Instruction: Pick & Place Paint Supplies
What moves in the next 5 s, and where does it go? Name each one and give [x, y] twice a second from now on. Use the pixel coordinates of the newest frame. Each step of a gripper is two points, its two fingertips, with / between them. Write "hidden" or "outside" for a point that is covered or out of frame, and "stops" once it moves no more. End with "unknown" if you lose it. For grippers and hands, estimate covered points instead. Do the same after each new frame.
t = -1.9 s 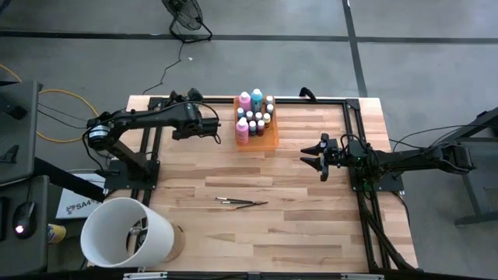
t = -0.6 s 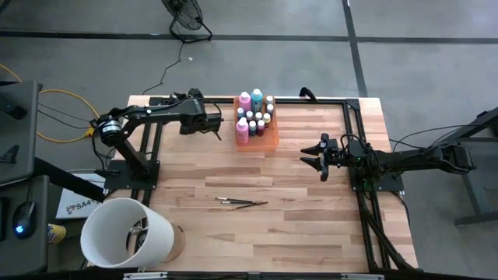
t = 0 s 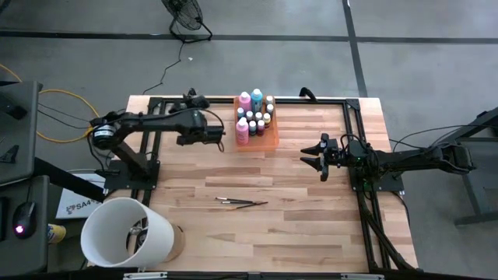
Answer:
robot's left gripper: [184, 95]/[178, 98] [186, 103]/[183, 108] [203, 142]/[203, 149] [218, 159]/[218, 166] [214, 181]/[213, 188] [214, 190]/[213, 196] [217, 192]/[216, 198] [217, 195]/[216, 201] [217, 195]/[216, 201] [216, 197]/[215, 199] [215, 198]/[215, 198]

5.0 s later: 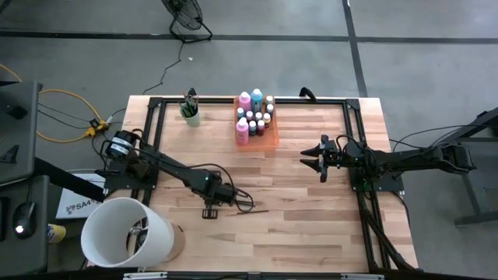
long black paintbrush: [233, 197] [226, 173] hidden hidden hidden hidden hidden hidden hidden hidden hidden
robot's left gripper: [215, 198]/[215, 198] [211, 169]/[211, 169] [202, 124]/[202, 124] [198, 112]/[198, 112] [183, 89]/[183, 89] [179, 88]/[179, 88] [166, 90]/[166, 90] [169, 89]/[169, 89] [172, 88]/[167, 91] [184, 87]/[178, 91] [203, 112]/[202, 119]

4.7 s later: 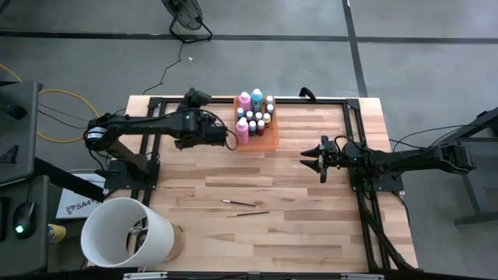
robot's left gripper: [192, 87]/[187, 92] [204, 142]/[203, 150] [214, 187]/[212, 195] [219, 195]/[217, 203] [223, 194]/[221, 201] [223, 194]/[222, 201] [223, 194]/[222, 201] [223, 196]/[223, 201] [223, 200]/[223, 201] [222, 200]/[222, 200] [223, 189]/[223, 189]

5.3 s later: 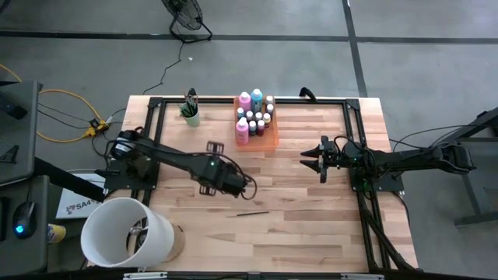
robot's left gripper: [215, 165]/[215, 165] [210, 133]/[210, 133] [203, 111]/[203, 111] [193, 89]/[193, 89] [189, 93]/[189, 93] [175, 98]/[175, 98] [170, 93]/[170, 93] [176, 96]/[176, 96] [178, 94]/[174, 97] [188, 94]/[184, 97] [199, 127]/[199, 132]

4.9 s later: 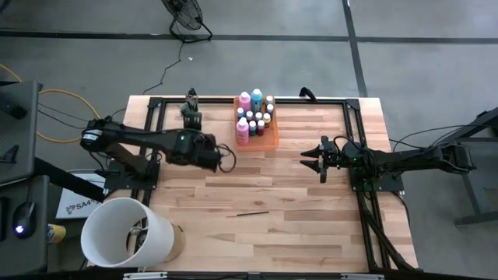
robot's left gripper: [196, 118]/[195, 123] [210, 159]/[211, 165] [222, 189]/[223, 195] [226, 207]/[227, 213] [226, 213]/[226, 218] [228, 213]/[228, 218] [228, 212]/[228, 217] [227, 213]/[228, 216] [228, 213]/[228, 216] [229, 216]/[229, 216] [225, 210]/[225, 210]

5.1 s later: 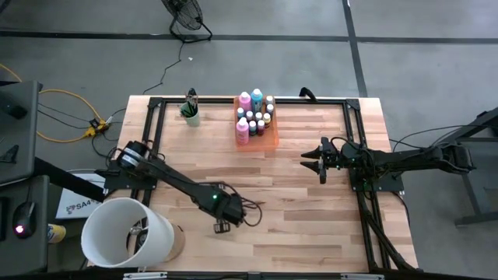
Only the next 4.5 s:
thin paintbrush with gold ferrule: [244, 205] [223, 173] [223, 155] [219, 140] [216, 135] [214, 135] [205, 115] [195, 108] [190, 106] hidden
robot's left gripper: [225, 208]/[225, 208] [202, 175]/[202, 175] [205, 155]/[205, 155] [201, 133]/[201, 133] [198, 126]/[198, 126] [195, 128]/[195, 128] [182, 100]/[182, 100] [173, 102]/[173, 102] [158, 92]/[158, 92] [163, 92]/[163, 92]

